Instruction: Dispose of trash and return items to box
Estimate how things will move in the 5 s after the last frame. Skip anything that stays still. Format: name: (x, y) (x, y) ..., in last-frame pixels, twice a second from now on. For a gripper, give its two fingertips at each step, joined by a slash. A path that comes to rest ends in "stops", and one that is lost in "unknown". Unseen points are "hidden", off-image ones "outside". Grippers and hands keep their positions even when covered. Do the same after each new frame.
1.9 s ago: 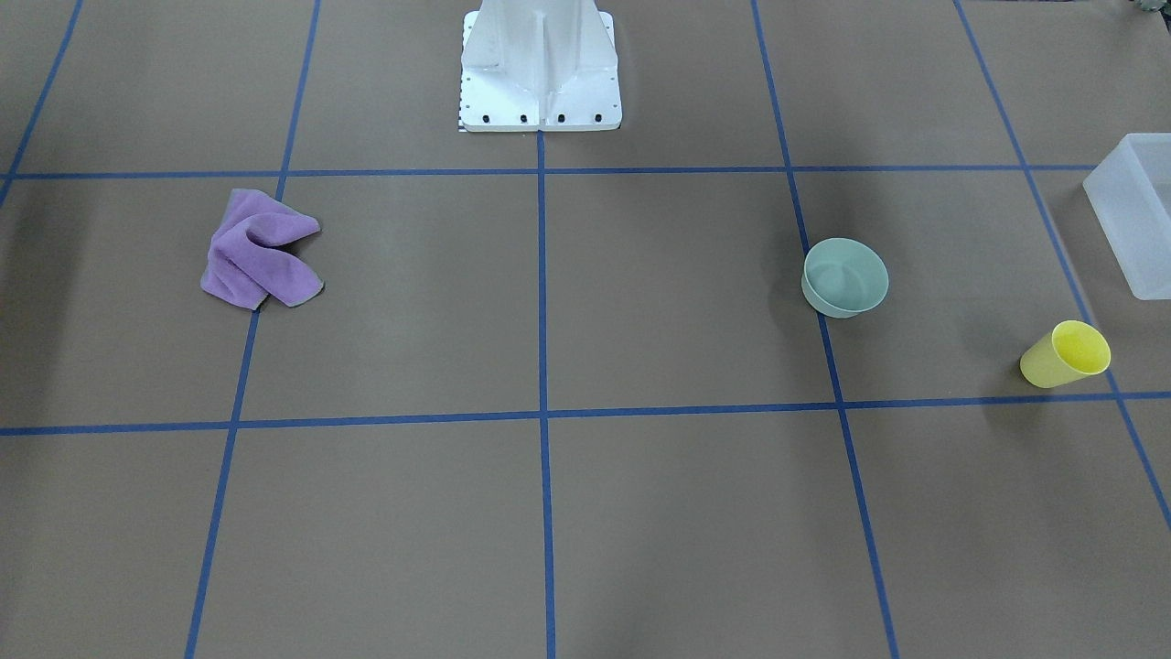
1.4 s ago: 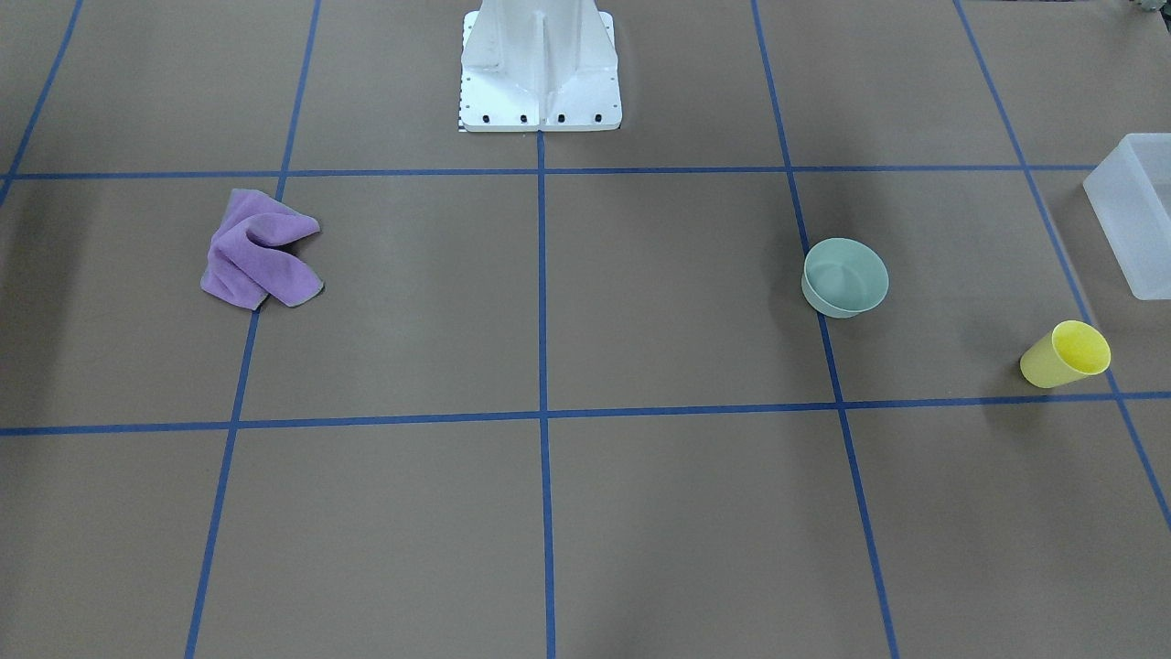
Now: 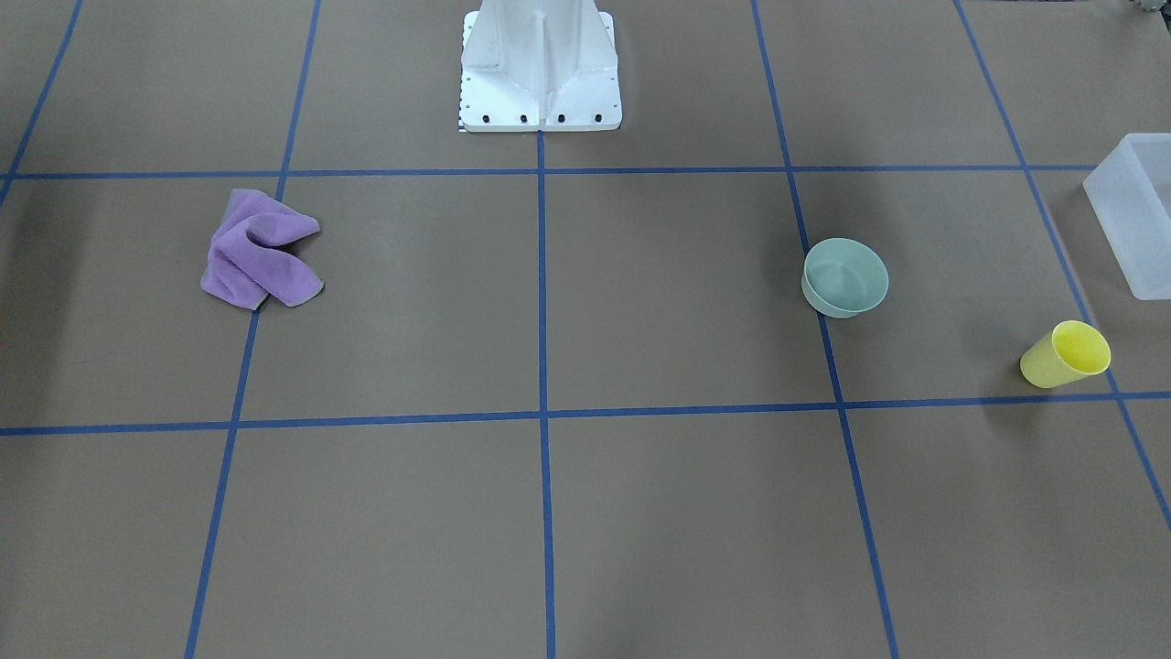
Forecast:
yellow cup: (1065, 355) (1065, 355) (1065, 355) (1065, 355) (1065, 355) (1065, 355) (1063, 354) (1062, 352) (1076, 343) (1114, 320) (1134, 308)
robot's left gripper: outside outside outside outside outside/(1160, 350) (1162, 350)/(1113, 367) (1141, 342)/(1092, 356) (1107, 342)/(1073, 350) (1071, 341)/(1070, 342) (1116, 315)/(1115, 315) outside

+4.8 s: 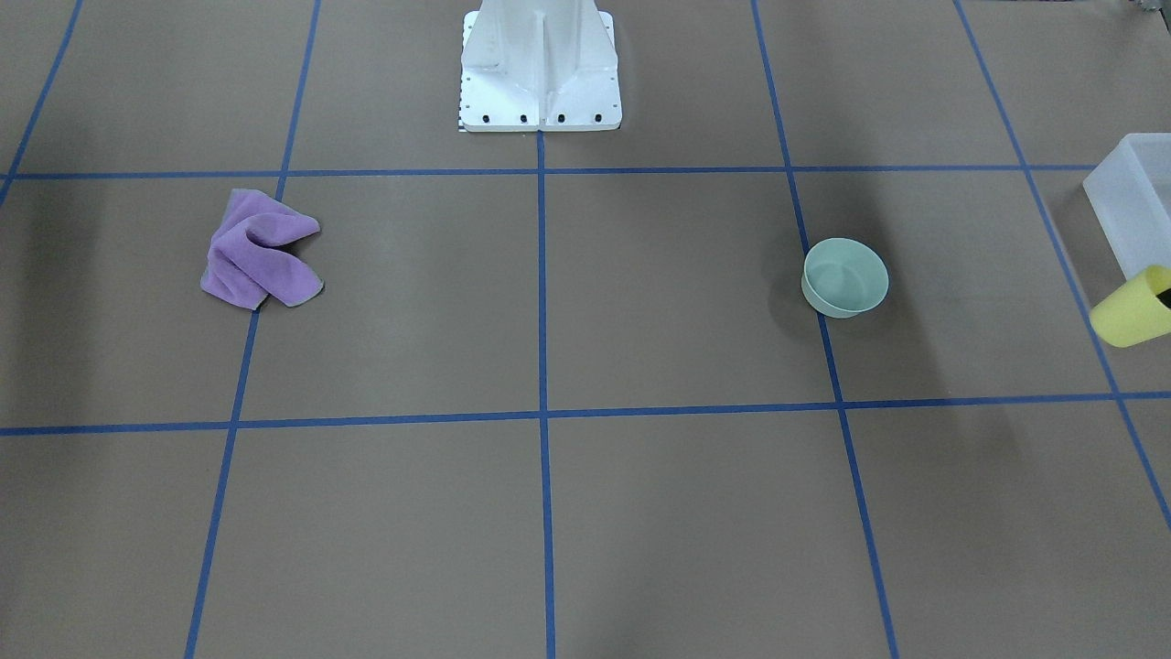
yellow cup: (1134, 308) hidden hidden hidden hidden (1165, 212) stops
robot's left gripper: (1163, 304)/(1162, 304) outside outside outside outside outside outside outside outside outside outside
robot's right gripper: outside outside (76, 266)/outside (105, 266)/(28, 266) (109, 265)/(33, 265) (113, 266)/(36, 265) (124, 264)/(48, 265) (139, 266)/(62, 267) (200, 262)/(128, 261) (259, 256)/(195, 248) (268, 256)/(213, 247)

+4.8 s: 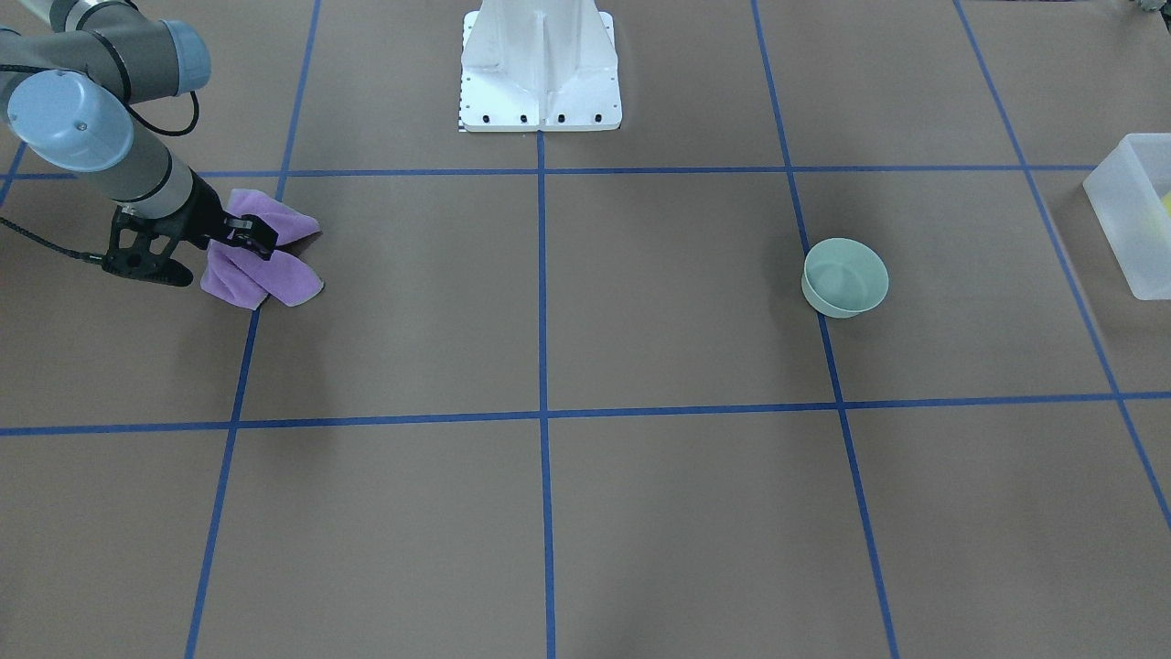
purple cloth: (258, 251) (210, 264) (163, 276) (128, 286) hidden hidden hidden hidden hidden hidden hidden
pale green bowl: (845, 278) (845, 278) (845, 278) (845, 278) (845, 278) (845, 281) (844, 287) (840, 291) (824, 282) (840, 272) (878, 265)
robot's left gripper: outside outside (1079, 323)/(1029, 332) (981, 292)/(929, 297) (927, 268)/(876, 273) (909, 270)/(863, 275) (891, 283)/(867, 286) (876, 290)/(875, 290) (860, 280)/(859, 280) (854, 255)/(852, 256) (906, 258)/(904, 259)
robot's right gripper: (267, 256)/(207, 246) (254, 257)/(229, 253) (199, 262)/(195, 261) (60, 260)/(56, 260) outside outside outside outside outside outside outside

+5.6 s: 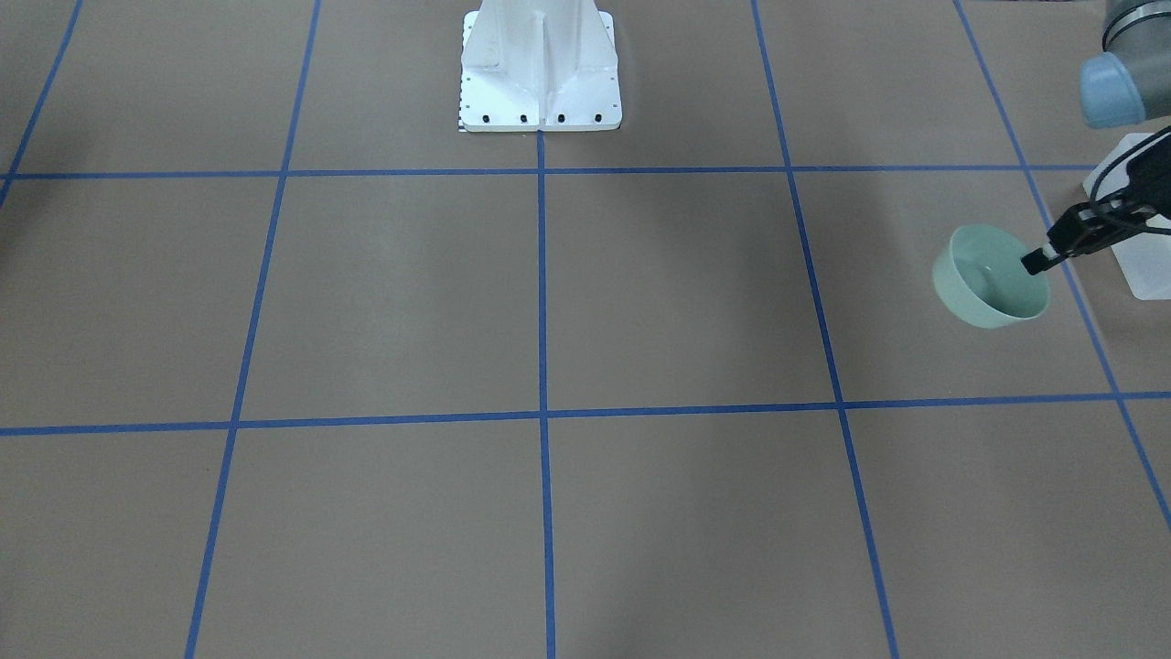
robot's left gripper: (1025, 269)/(1024, 269) outside outside outside outside outside outside outside outside outside outside

